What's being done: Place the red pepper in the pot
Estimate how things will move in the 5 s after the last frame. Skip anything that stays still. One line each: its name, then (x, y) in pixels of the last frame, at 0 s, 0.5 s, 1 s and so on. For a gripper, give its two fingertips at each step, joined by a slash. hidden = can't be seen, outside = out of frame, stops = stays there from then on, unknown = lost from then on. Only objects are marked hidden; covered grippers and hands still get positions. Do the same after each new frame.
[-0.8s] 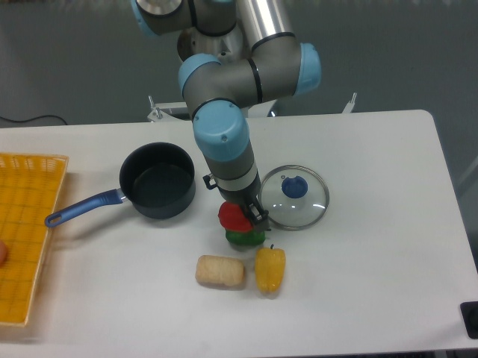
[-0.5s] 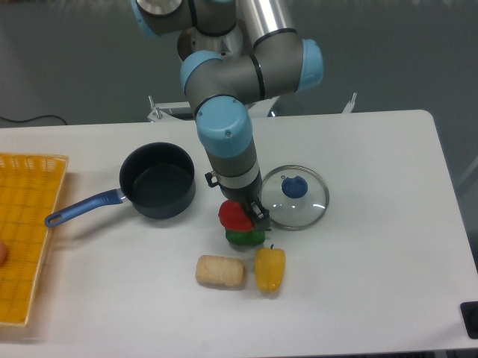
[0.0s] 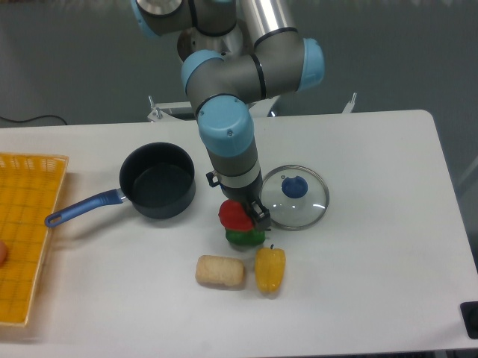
red pepper: (236, 215) (229, 207) (214, 197) (181, 190) (160, 177) (152, 170) (150, 168) (151, 170) (151, 173) stops
gripper: (257, 223)/(244, 203) (251, 216)/(237, 196) (234, 206)/(222, 186) (200, 198)/(190, 177) (174, 185)/(167, 163) (163, 180)/(157, 158) (160, 181)/(155, 158) (163, 183)/(157, 161) (162, 187)/(156, 164) stops

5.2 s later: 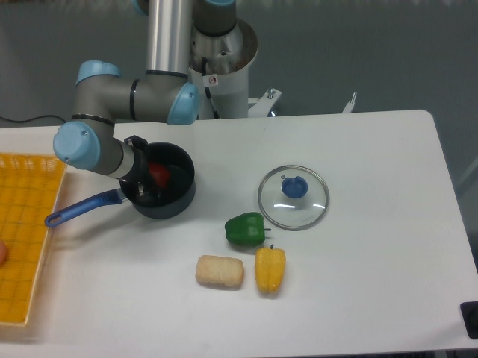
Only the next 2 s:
gripper: (163, 190)/(155, 160) (163, 193)/(155, 159) (165, 196)/(157, 162) (173, 196)/(163, 162) (177, 198)/(163, 165)

